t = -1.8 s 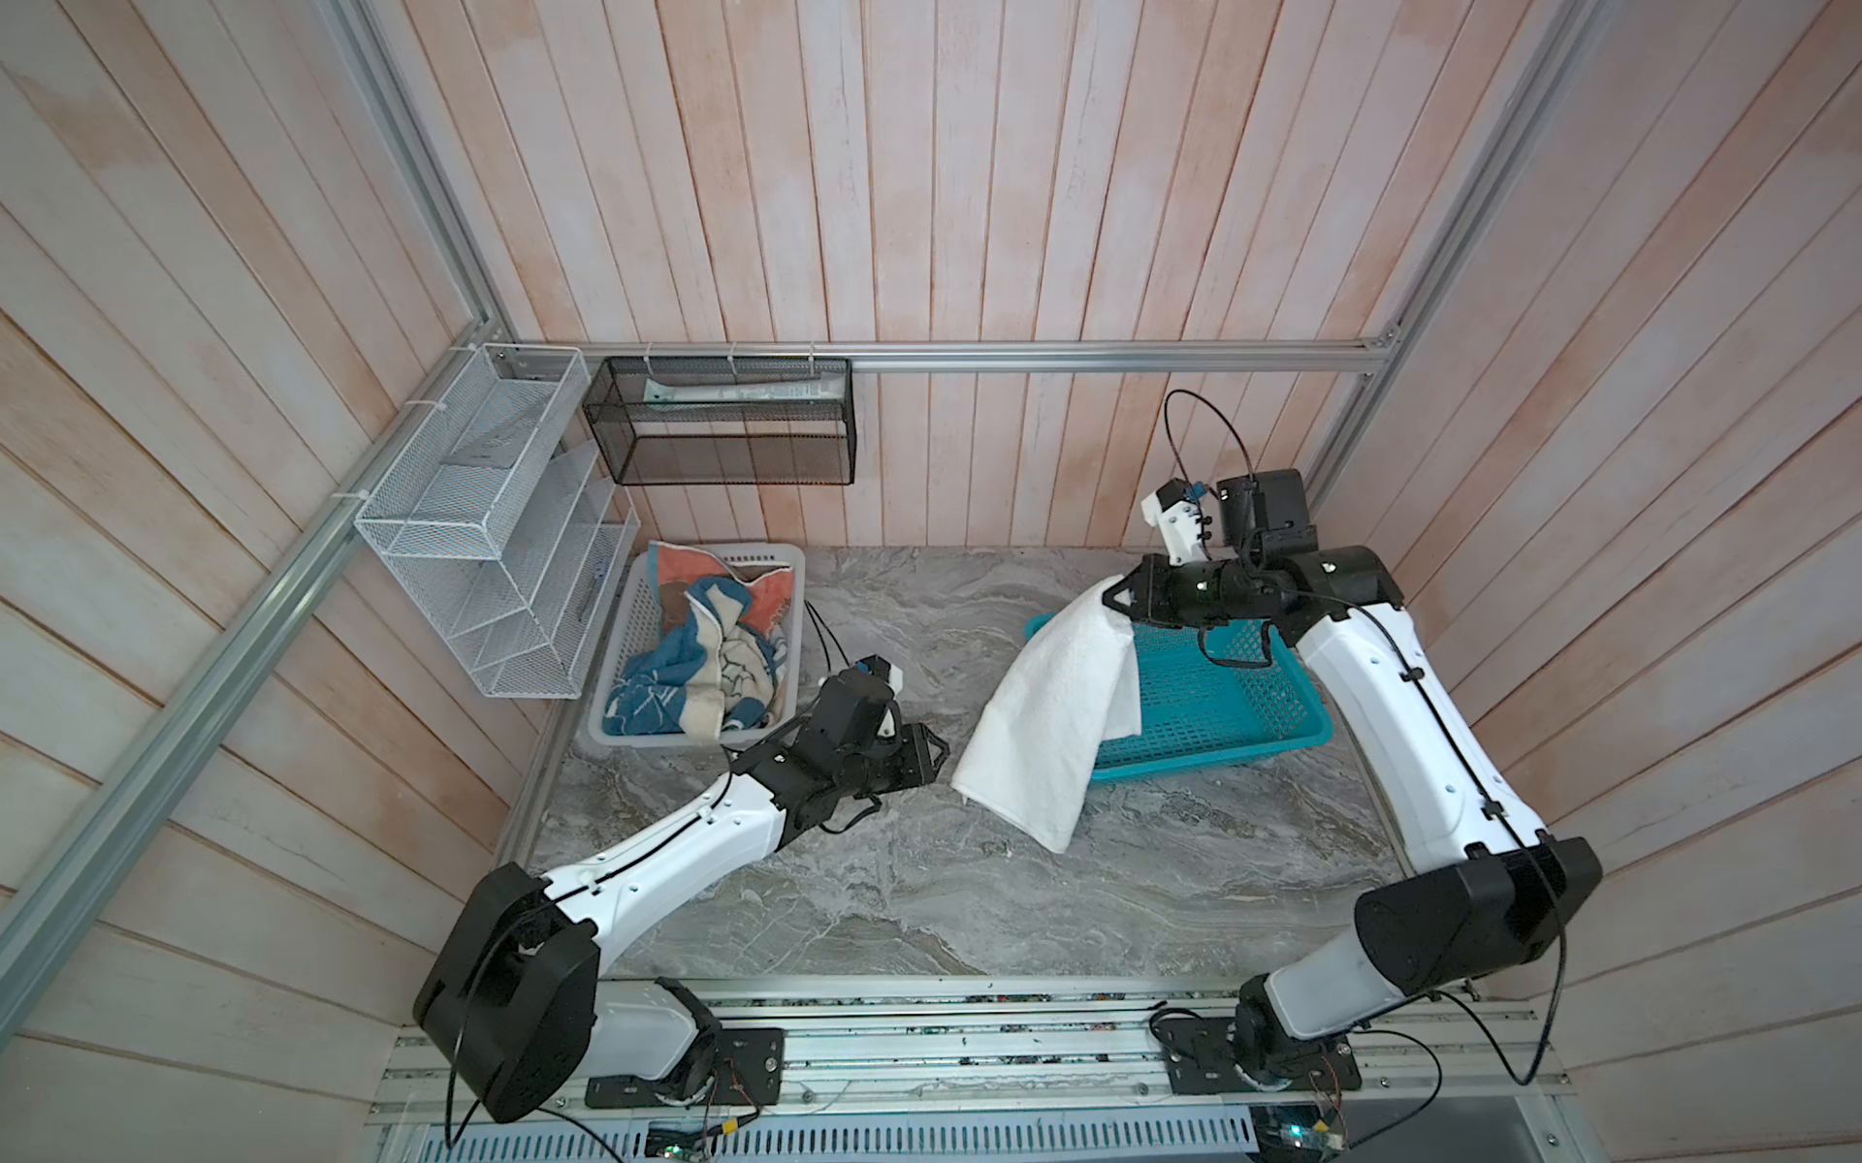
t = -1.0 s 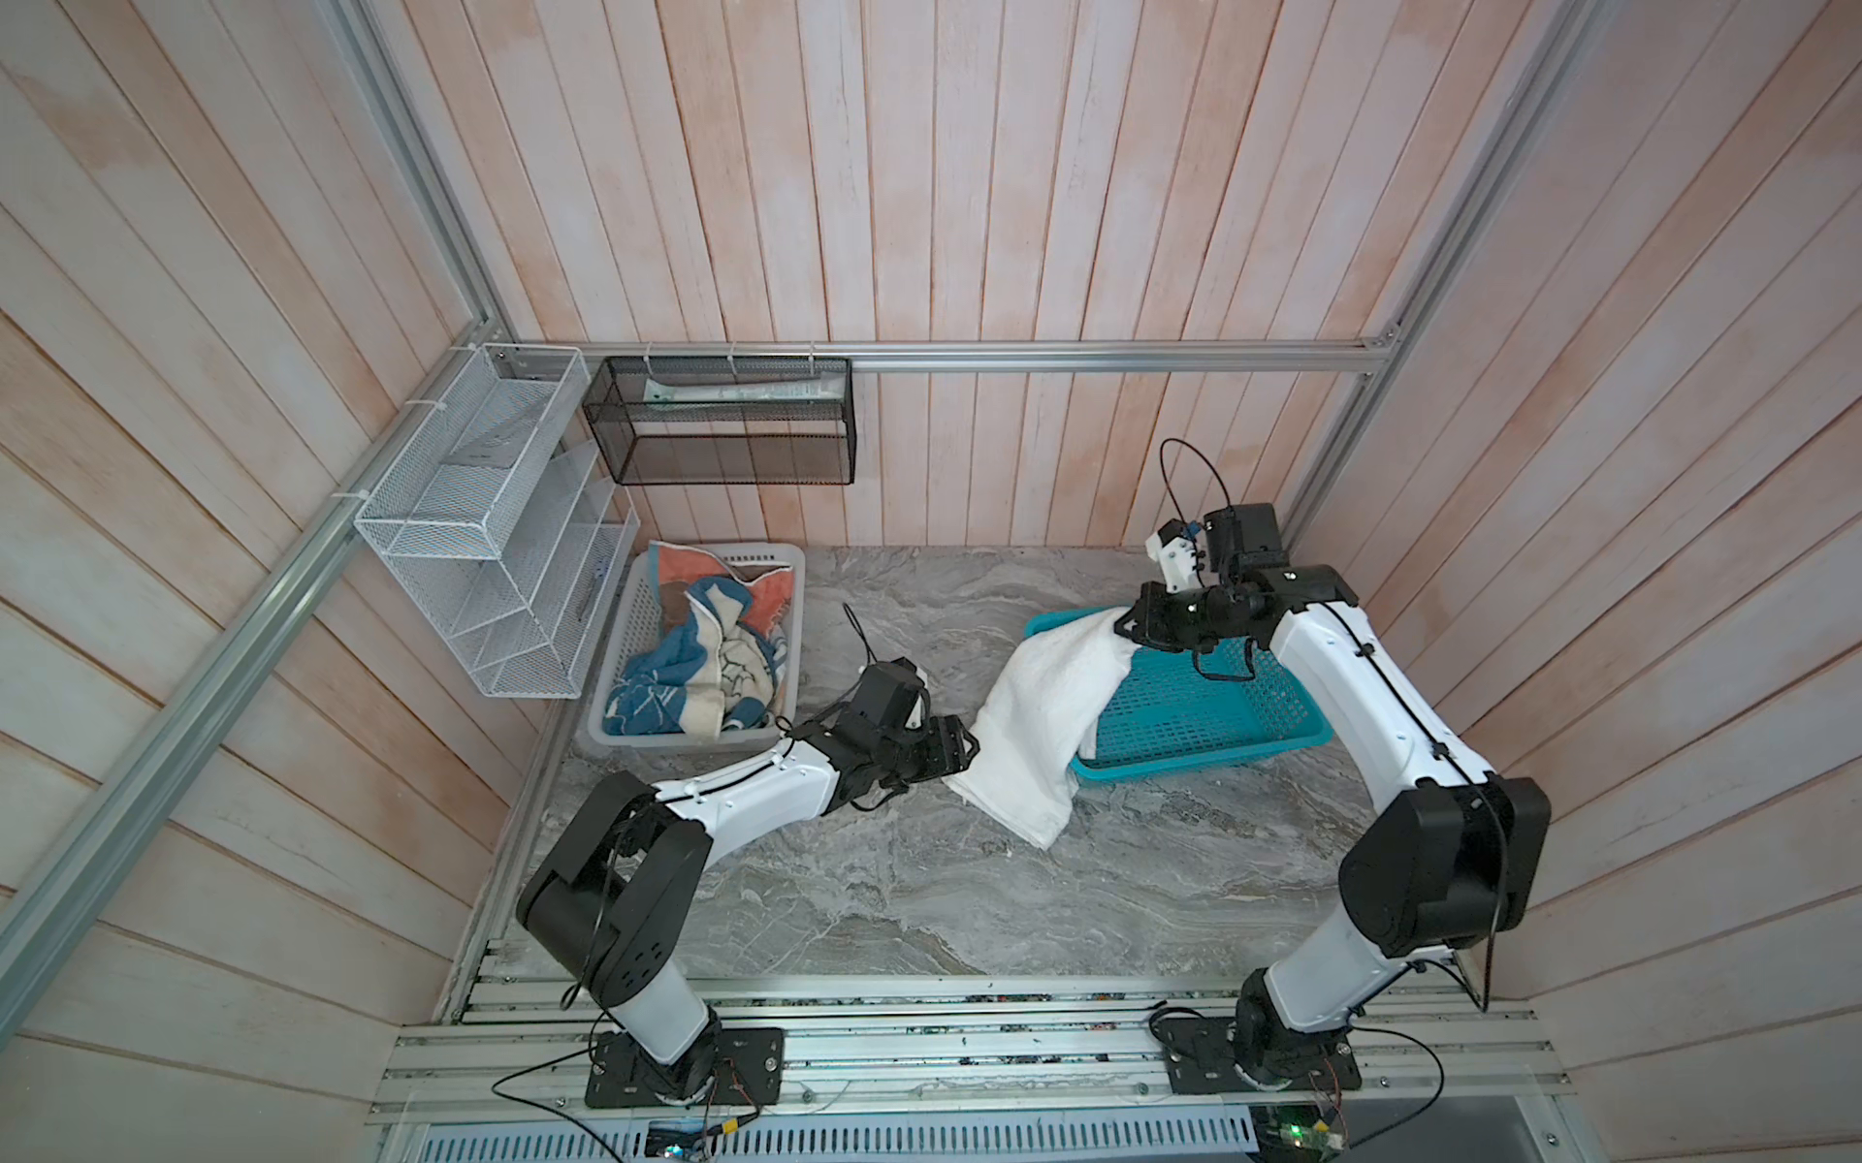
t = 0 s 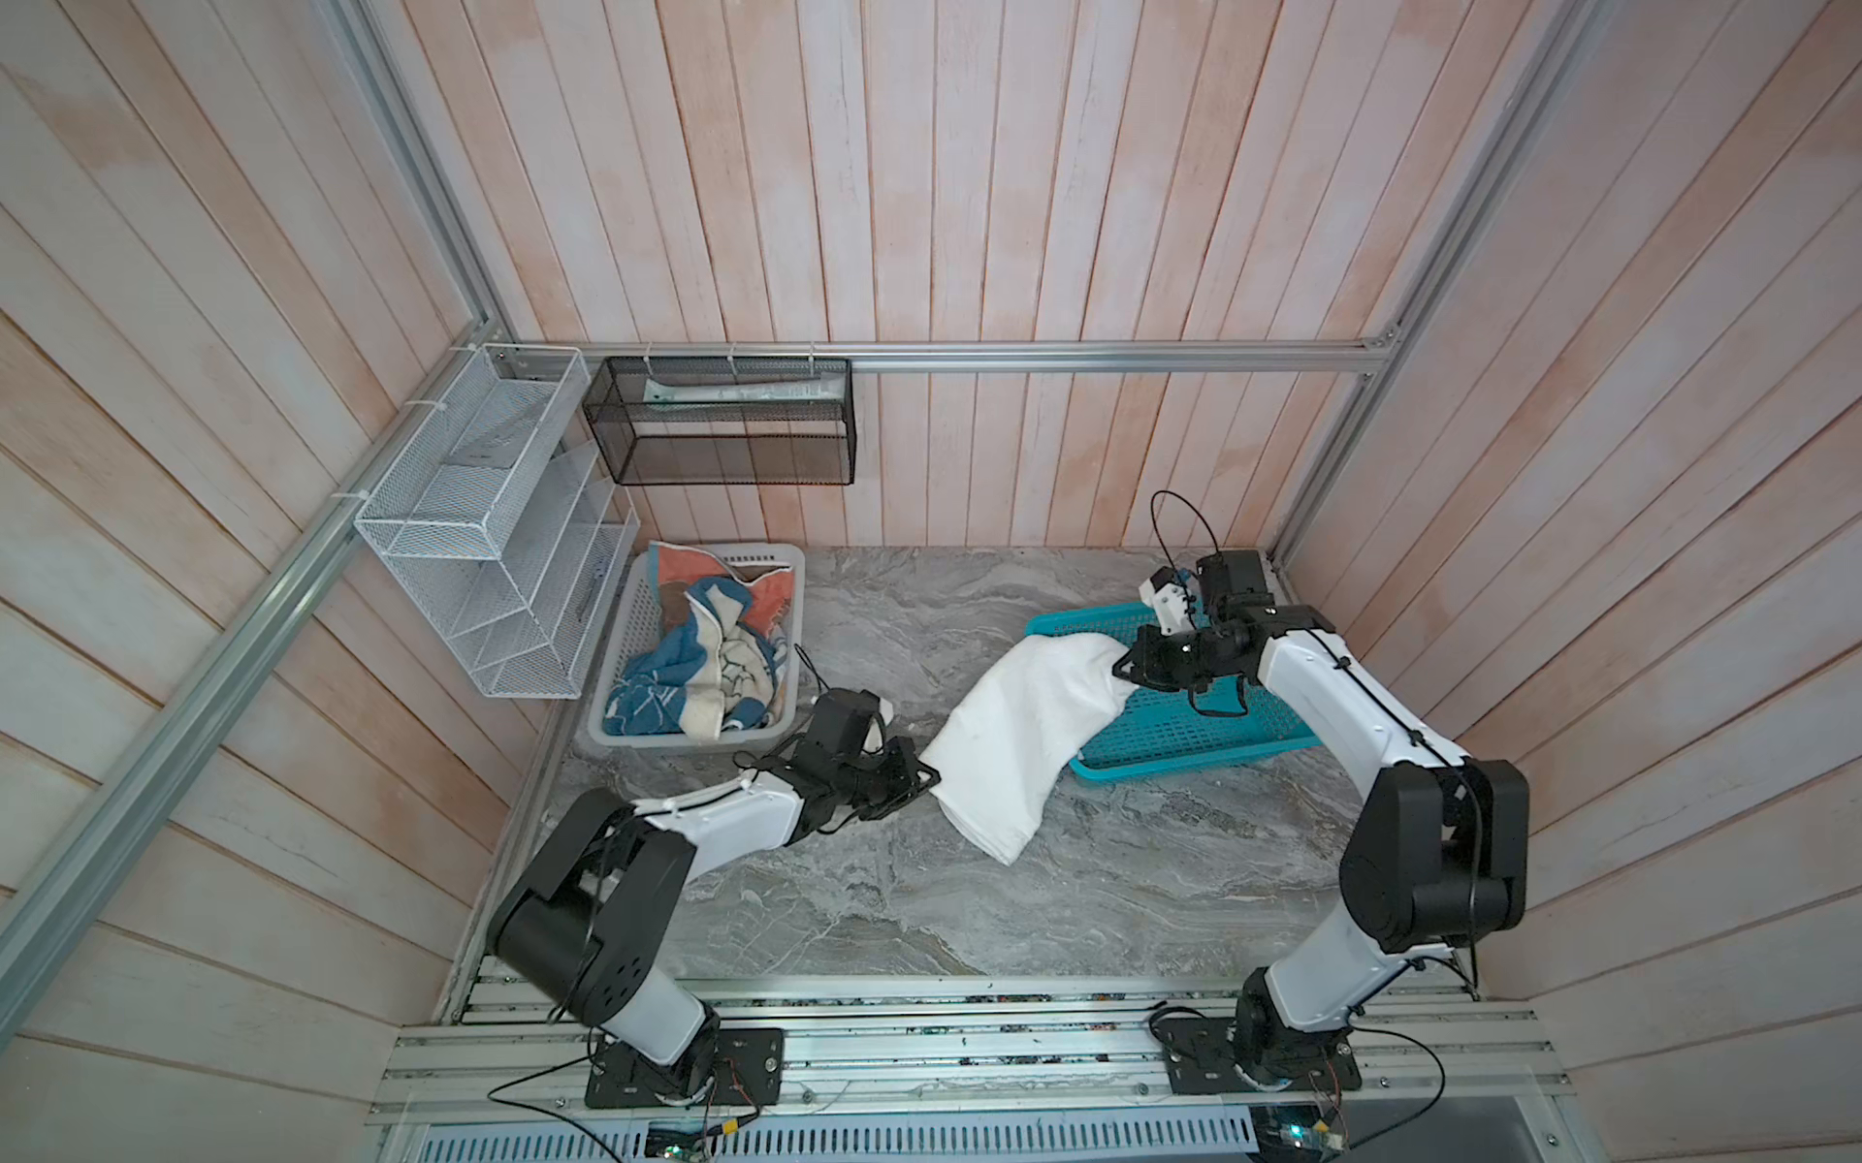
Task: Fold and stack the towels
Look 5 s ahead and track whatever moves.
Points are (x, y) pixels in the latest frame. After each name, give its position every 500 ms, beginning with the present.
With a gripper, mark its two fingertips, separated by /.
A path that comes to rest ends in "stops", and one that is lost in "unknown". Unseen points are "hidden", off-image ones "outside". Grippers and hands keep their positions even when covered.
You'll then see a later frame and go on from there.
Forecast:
white towel: (1024, 739) (953, 793) (887, 828) (867, 829) (867, 829) (867, 805) (1001, 718) (1097, 654) (1023, 680) (972, 676) (981, 670)
teal plastic basket: (1175, 686) (1161, 688) (1157, 689) (1161, 689) (1161, 689) (1161, 689) (1170, 692) (1177, 694) (1142, 697) (1074, 696) (1069, 689)
robot's left gripper: (938, 780)/(939, 780) (829, 874)/(830, 874) (768, 885)/(770, 884) (737, 853)/(770, 819) (779, 857)/(813, 828) (771, 847)/(805, 819) (774, 836)/(809, 810) (777, 829)/(813, 805) (784, 824)/(818, 801) (917, 763)/(949, 755) (935, 767)/(964, 757)
robot's right gripper: (1113, 670)/(1115, 671) (1024, 711)/(1042, 710) (968, 697)/(998, 690) (928, 721)/(965, 710) (931, 769)/(955, 761) (920, 734)/(922, 733) (1020, 622)/(1023, 621) (1181, 648)/(1184, 648) (1036, 709)/(1039, 709) (1002, 668)/(1004, 668) (1031, 674)/(1033, 674)

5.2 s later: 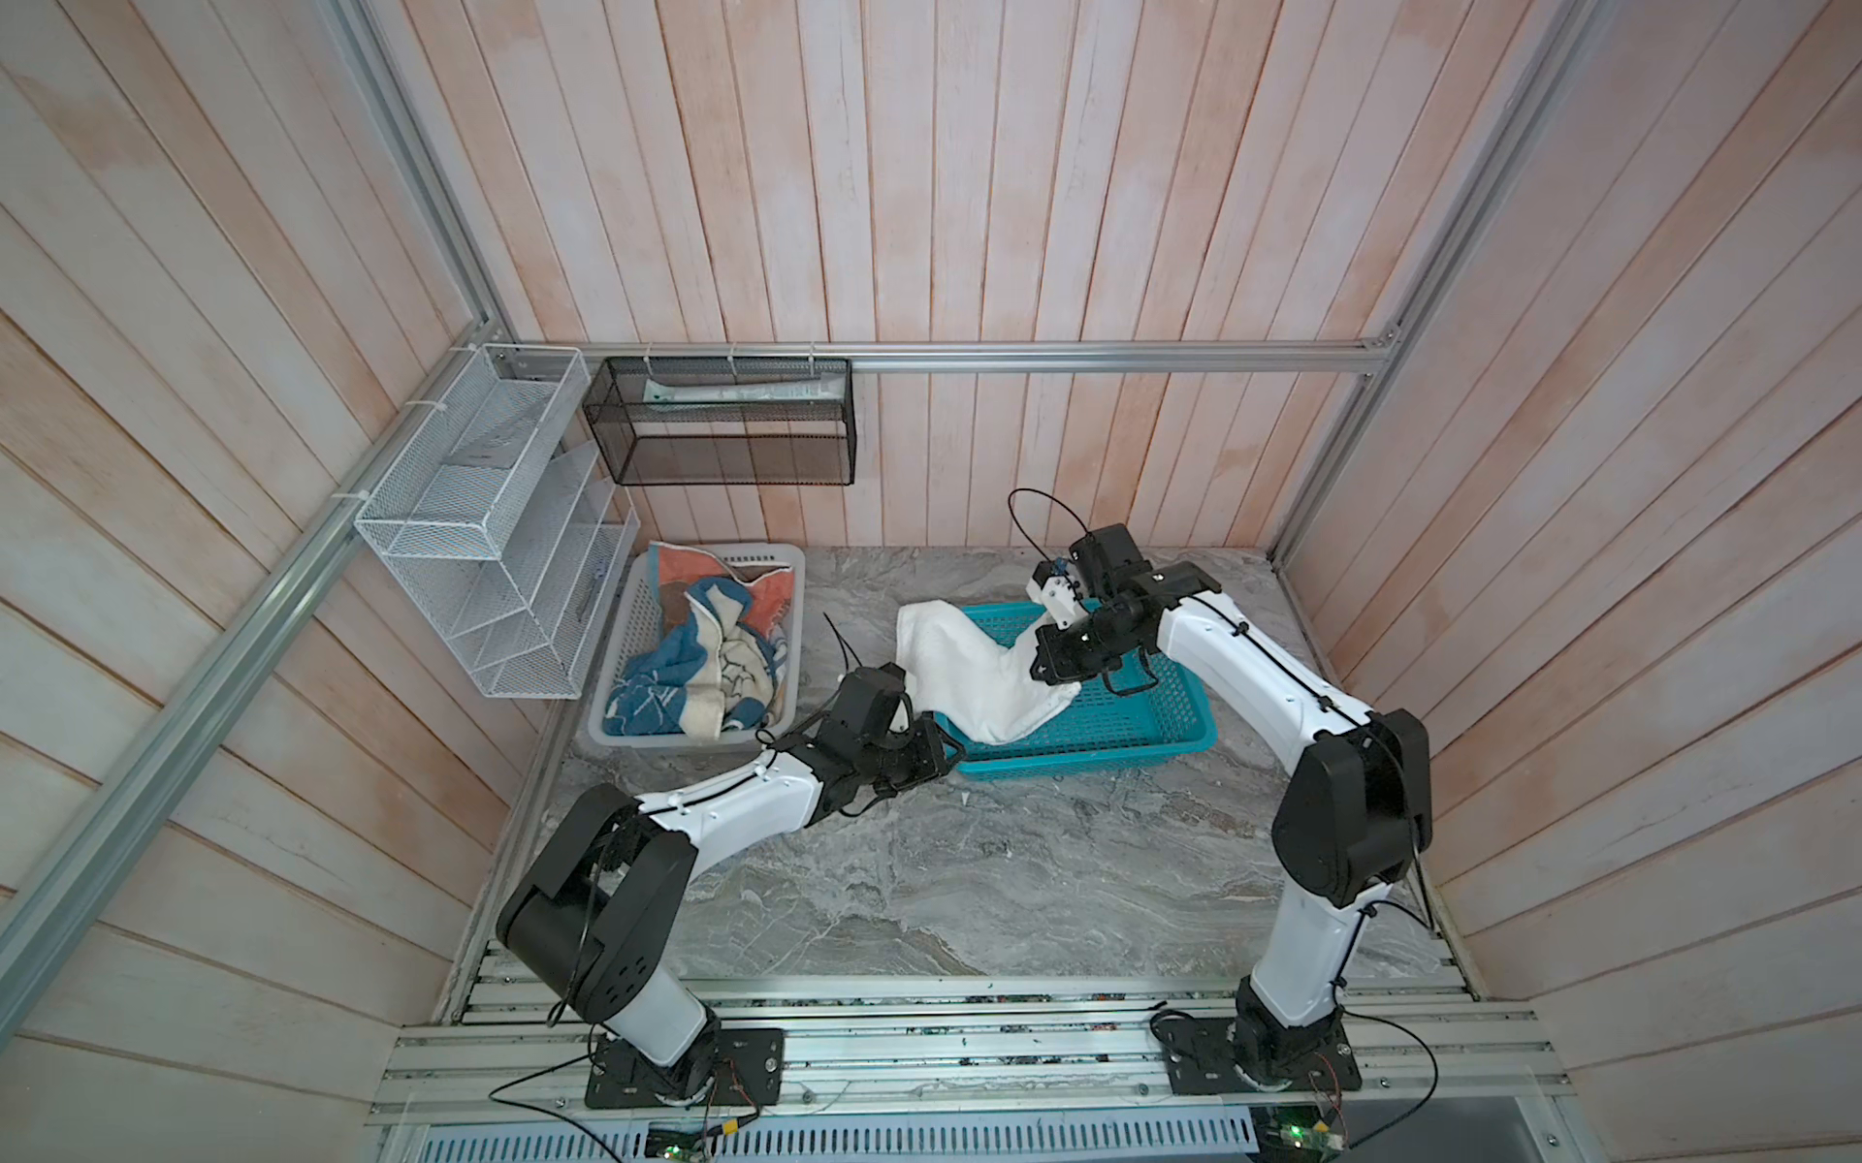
white towel: (983, 672) (1003, 669) (1015, 685) (1029, 706) (1043, 709) (1059, 709) (1103, 704) (1145, 689) (1135, 675) stops
teal plastic basket: (1071, 689) (1075, 686) (1071, 688) (1067, 692) (1065, 692) (1071, 691) (1117, 685) (1159, 675) (1149, 663) stops
robot's left gripper: (946, 759)/(964, 752) (950, 752)/(955, 749) (944, 753)/(950, 751) (939, 755)/(944, 752) (938, 755)/(943, 753) (940, 754)/(945, 751) (981, 735)/(986, 732) (1032, 708)/(1055, 698) (801, 599)/(838, 584) (672, 667)/(726, 656) (686, 685)/(698, 684)
robot's right gripper: (1033, 673)/(1035, 673) (1083, 672)/(1085, 672) (1093, 694)/(1095, 694) (1104, 702)/(1106, 701) (1117, 706)/(1120, 706) (1132, 691)/(1170, 690) (1096, 664)/(1112, 665) (1040, 667)/(1049, 667) (1058, 620)/(1083, 618) (1053, 815)/(1076, 811) (1113, 781)/(1131, 782)

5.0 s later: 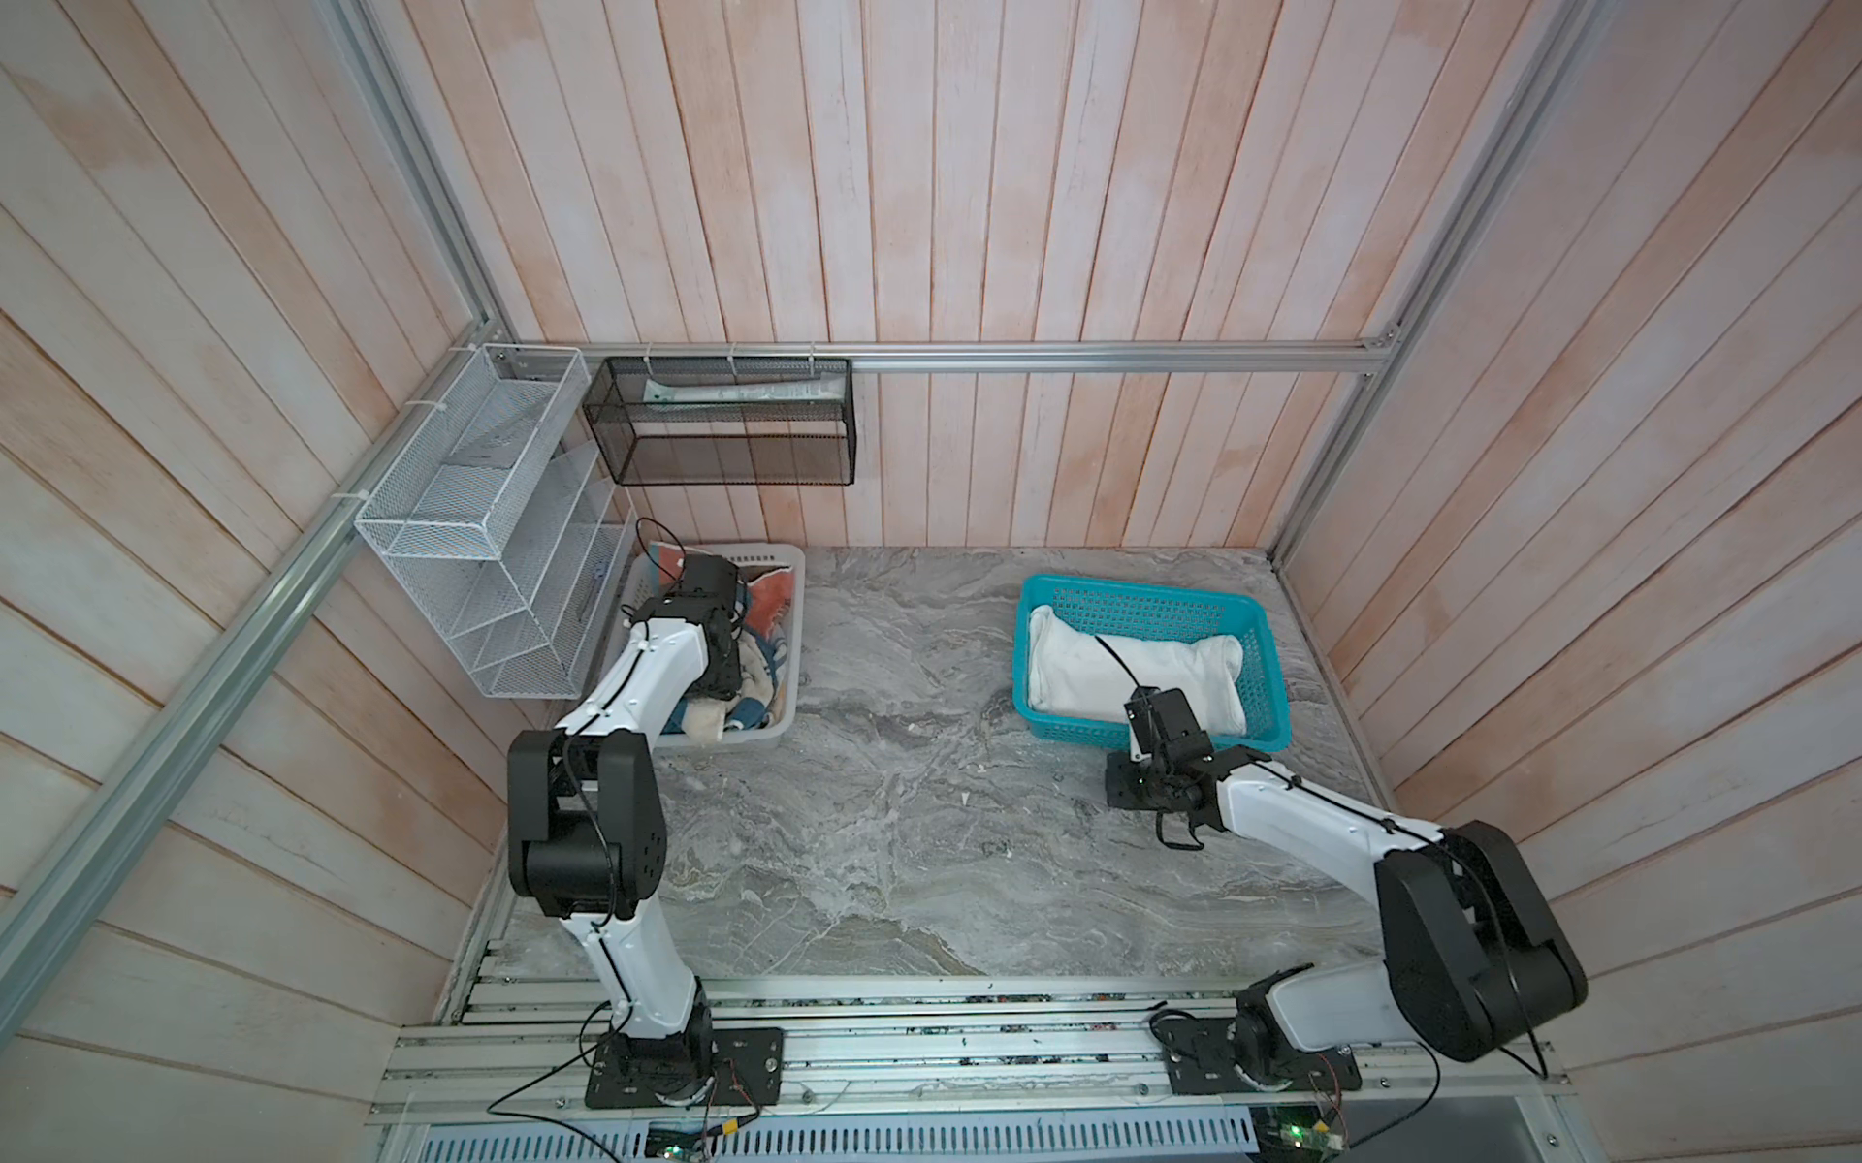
white towel: (1135, 675) (1132, 622) stops
teal plastic basket: (1149, 663) (1146, 611) stops
blue and cream Doraemon towel: (695, 666) (695, 666) (700, 664) (771, 623) (975, 705) (940, 805) stops
robot's left gripper: (686, 685)/(698, 684) (643, 642)/(688, 634) (664, 705)/(686, 697) (724, 523)/(726, 523) (900, 518)/(901, 518) (808, 724)/(843, 709) (996, 782)/(1037, 802) (1033, 787)/(1065, 828) (1020, 747)/(1021, 747) (912, 675)/(913, 675) (905, 679)/(905, 679)
robot's right gripper: (1113, 781)/(1131, 782) (1142, 695)/(1156, 697) (1130, 697)/(1144, 698) (1130, 674)/(1145, 676) (1133, 682)/(1148, 683) (1073, 819)/(1099, 818) (1068, 844)/(1095, 850) (1107, 854)/(1133, 867) (1096, 857)/(1121, 867) (1037, 824)/(1060, 828) (1019, 828)/(1047, 827)

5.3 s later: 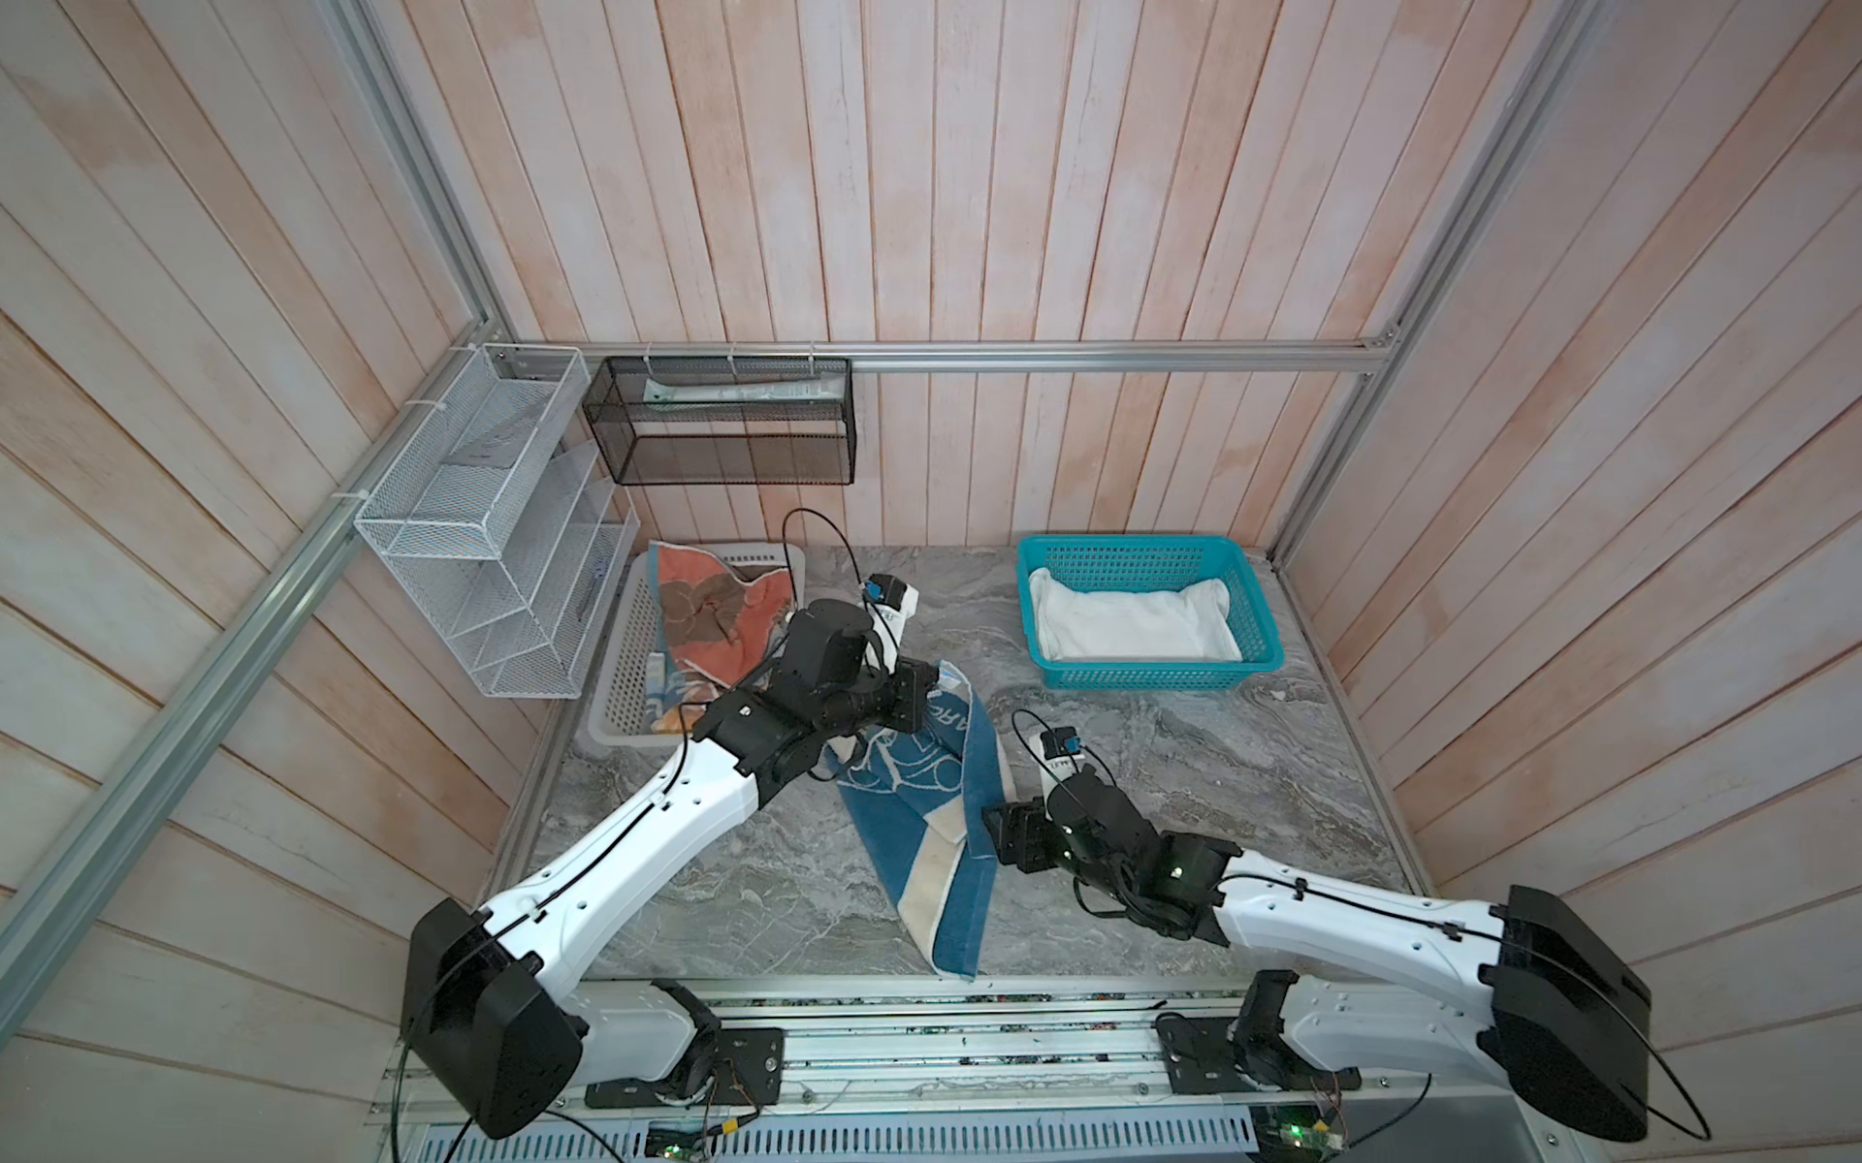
blue and cream Doraemon towel: (925, 800) (929, 798) (933, 797) (964, 755) (982, 698) (977, 649) (967, 626) (958, 623) (951, 625) (935, 704) (935, 716)
robot's left gripper: (935, 675)/(936, 676) (947, 671)/(947, 671) (934, 668)/(934, 668) (906, 614)/(906, 614) (835, 513)/(836, 513) (783, 452)/(784, 452) (757, 431)/(758, 432) (744, 382)/(745, 383) (783, 378)/(784, 378) (826, 572)/(826, 572) (861, 583)/(861, 583)
robot's right gripper: (985, 810)/(1032, 803) (951, 782)/(1007, 775) (1058, 802)/(1065, 802) (1093, 702)/(1094, 702) (1141, 551)/(1142, 551) (1151, 467)/(1152, 466) (1168, 445)/(1169, 444) (1192, 385)/(1194, 384) (1059, 386)/(1060, 386) (984, 626)/(985, 626) (1037, 583)/(1038, 582)

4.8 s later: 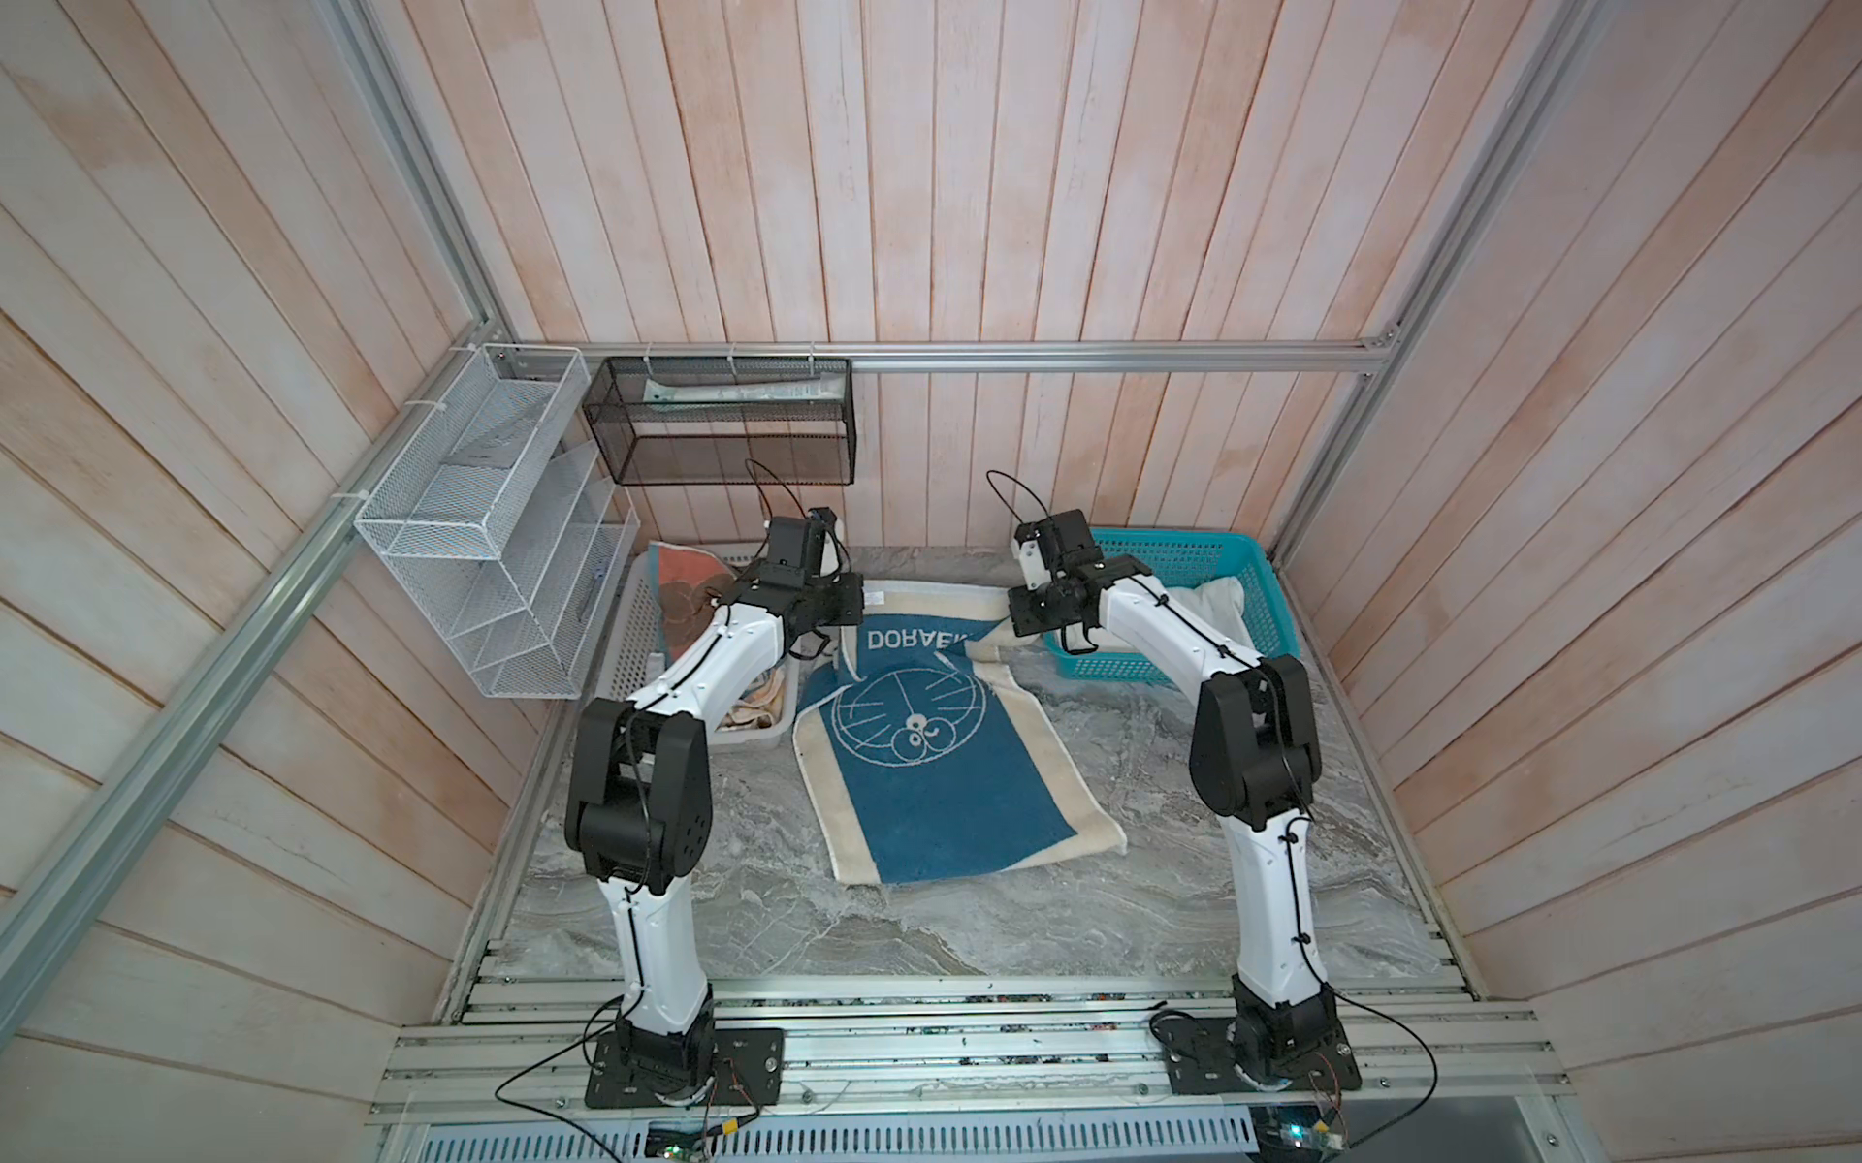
blue and cream Doraemon towel: (940, 733) (928, 692) (917, 652) (910, 624) (947, 595) (989, 552) (999, 556) (969, 646) (935, 708) (940, 722) (943, 756)
robot's left gripper: (852, 594)/(852, 594) (835, 533)/(835, 533) (731, 449)/(732, 450) (682, 375)/(683, 376) (777, 365)/(777, 365) (796, 361)/(797, 362) (786, 333)/(786, 333) (795, 345)/(795, 345) (801, 466)/(801, 466) (823, 612)/(823, 612) (856, 752)/(856, 752)
robot's right gripper: (1019, 613)/(1020, 613) (1038, 548)/(1038, 547) (1124, 475)/(1125, 475) (1129, 425)/(1130, 425) (1101, 384)/(1102, 384) (1225, 360)/(1226, 359) (1260, 353)/(1261, 353) (1122, 361)/(1123, 361) (1021, 502)/(1022, 502) (1032, 617)/(1032, 616) (1034, 770)/(1035, 770)

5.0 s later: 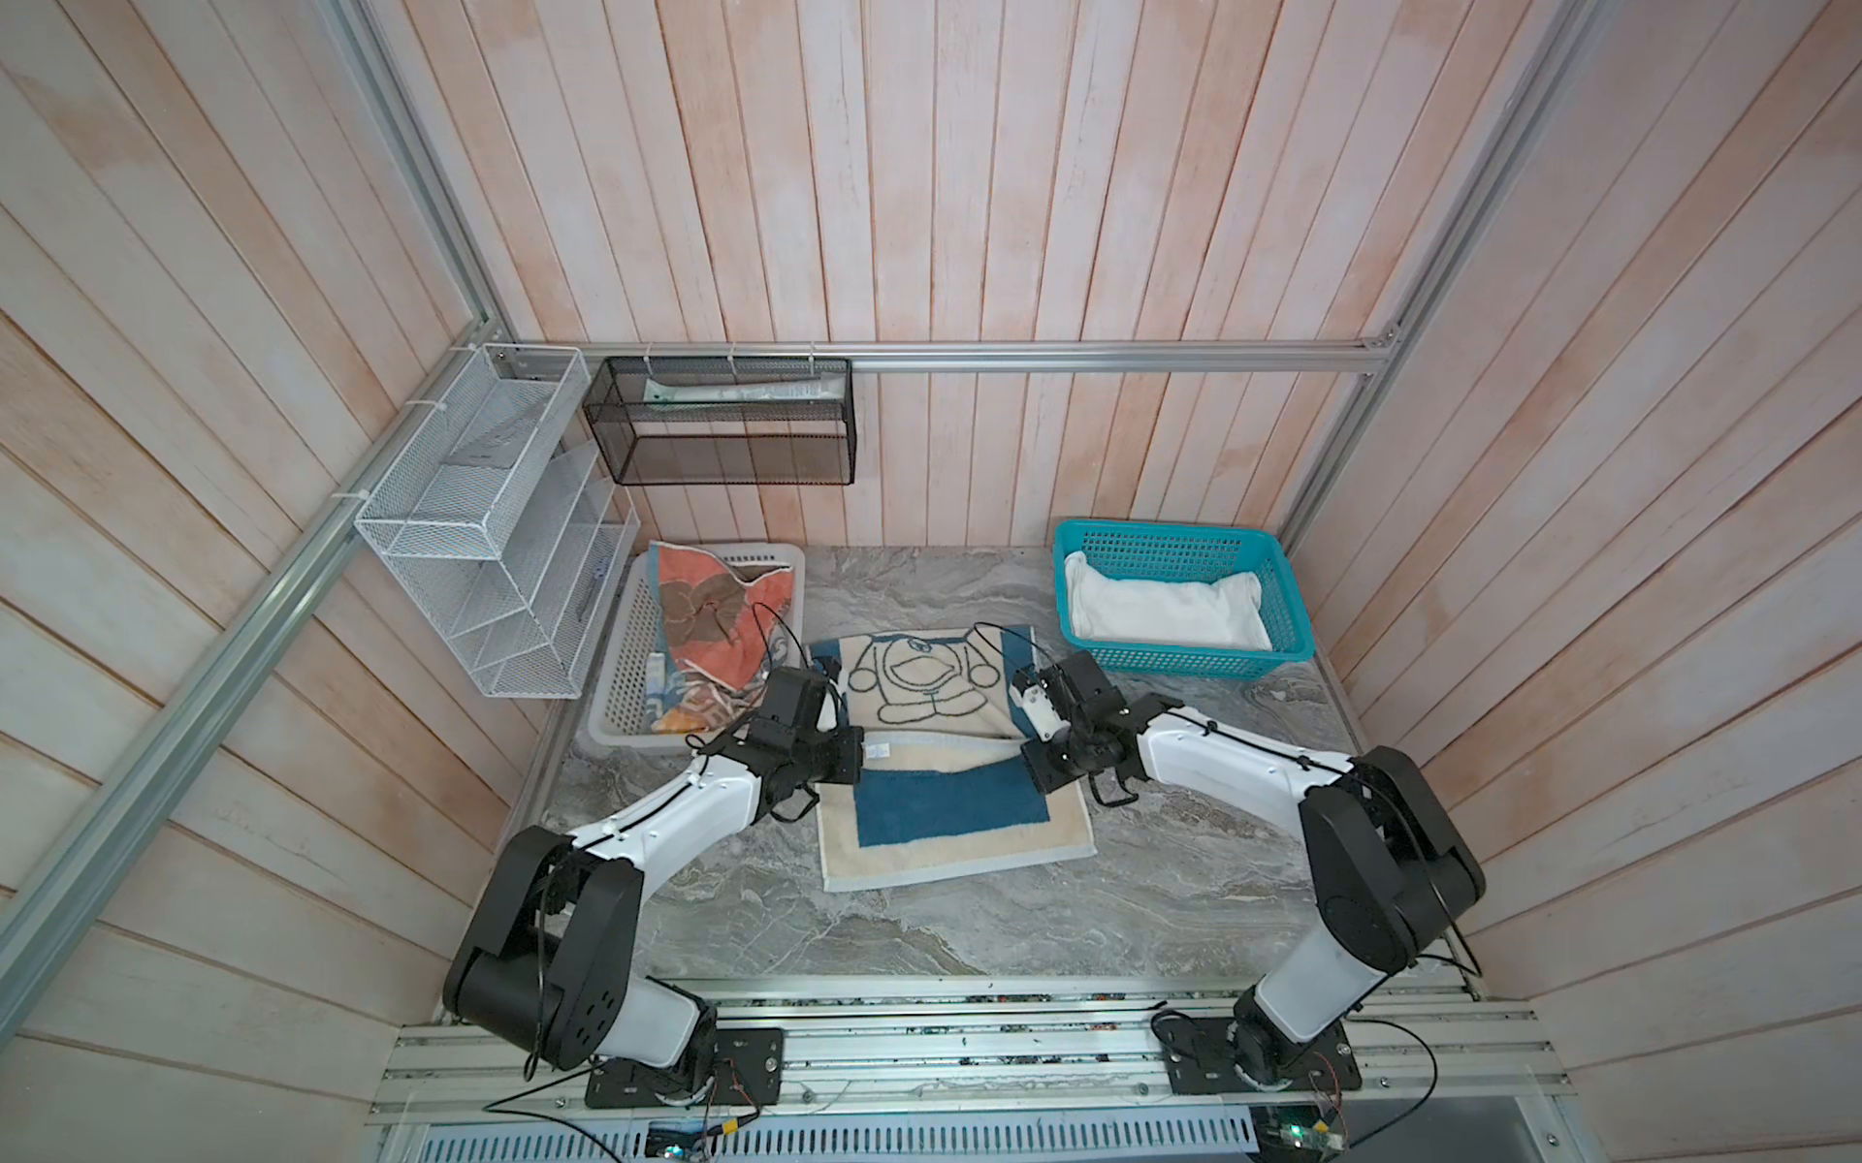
blue and cream Doraemon towel: (943, 756) (946, 762) (946, 765) (948, 778) stops
robot's left gripper: (855, 748)/(855, 748) (834, 703)/(835, 703) (831, 718)/(832, 718) (848, 822)/(848, 822) (836, 782)/(837, 782) (785, 826)/(808, 817) (805, 830)/(826, 821) (823, 861)/(843, 854) (796, 874)/(819, 860) (814, 888)/(838, 868) (835, 850)/(835, 850)
robot's right gripper: (1033, 763)/(1033, 762) (1046, 704)/(1046, 704) (1056, 703)/(1057, 703) (1062, 819)/(1062, 819) (1059, 795)/(1060, 795) (1041, 860)/(1063, 857) (1033, 842)/(1054, 841) (1018, 890)/(1031, 889) (1044, 874)/(1068, 878) (1062, 888)/(1087, 896) (1079, 872)/(1079, 872)

